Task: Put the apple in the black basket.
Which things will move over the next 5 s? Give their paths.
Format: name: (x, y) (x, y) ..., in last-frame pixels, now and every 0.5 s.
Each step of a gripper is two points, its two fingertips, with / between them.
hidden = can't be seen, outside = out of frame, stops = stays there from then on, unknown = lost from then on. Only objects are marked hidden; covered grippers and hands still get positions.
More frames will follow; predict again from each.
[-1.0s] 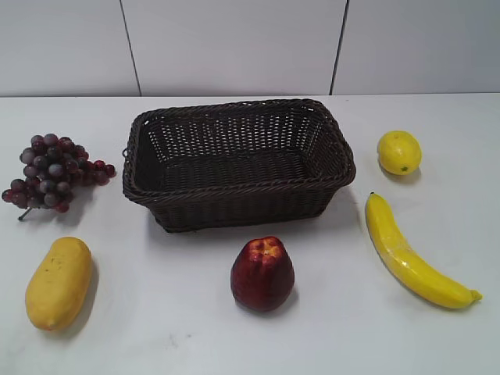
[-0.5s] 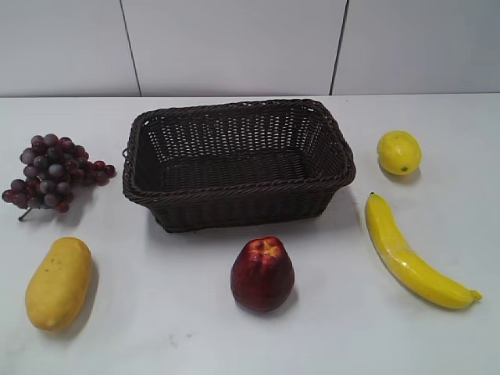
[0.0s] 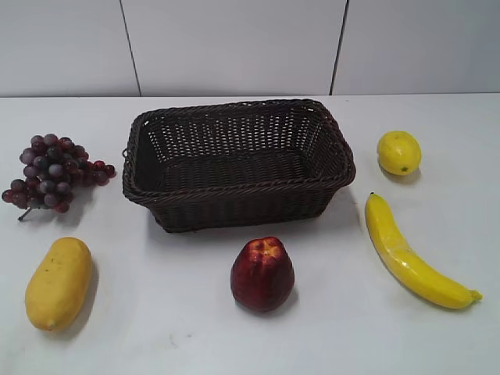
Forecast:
dark red apple: (262, 274) (262, 274) (262, 274) (262, 274) (262, 274) (261, 268) (249, 128) (234, 125) (234, 156) stops
robot's left gripper: outside outside (179, 178)/(214, 208) (265, 245)/(296, 292) (267, 255)/(294, 307) (264, 260)/(287, 306) (273, 82)/(308, 114) (231, 116)/(261, 135) (235, 158)/(262, 177) (235, 136)/(268, 157) (180, 29)/(222, 45)

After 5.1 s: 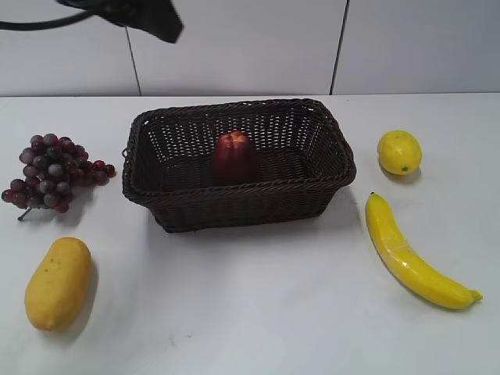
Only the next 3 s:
robot's left gripper: (151, 24)/(193, 38) outside/(4, 27) outside outside stops

